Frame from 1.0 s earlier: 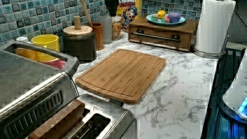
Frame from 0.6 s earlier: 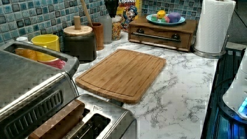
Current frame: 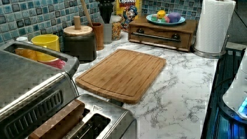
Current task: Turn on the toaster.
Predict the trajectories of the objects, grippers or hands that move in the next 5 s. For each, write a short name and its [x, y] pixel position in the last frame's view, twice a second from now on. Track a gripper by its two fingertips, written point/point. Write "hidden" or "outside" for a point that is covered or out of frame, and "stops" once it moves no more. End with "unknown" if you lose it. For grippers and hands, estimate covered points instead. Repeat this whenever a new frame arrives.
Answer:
brown toy bread slice: [59, 123] [59, 123] [59, 123] [59, 123] [59, 123] [59, 123] [59, 123] [59, 123] [59, 123] [62, 127] [64, 130]
black robot gripper: [106, 24]/[107, 23] [95, 33]/[96, 32] [86, 49]/[87, 48] [91, 64]/[93, 62] [107, 78]/[108, 77] [120, 87]/[121, 85] [127, 101]/[128, 99] [114, 96]/[116, 94] [117, 105]/[119, 103] [115, 112]/[116, 110] [113, 118]/[115, 116]

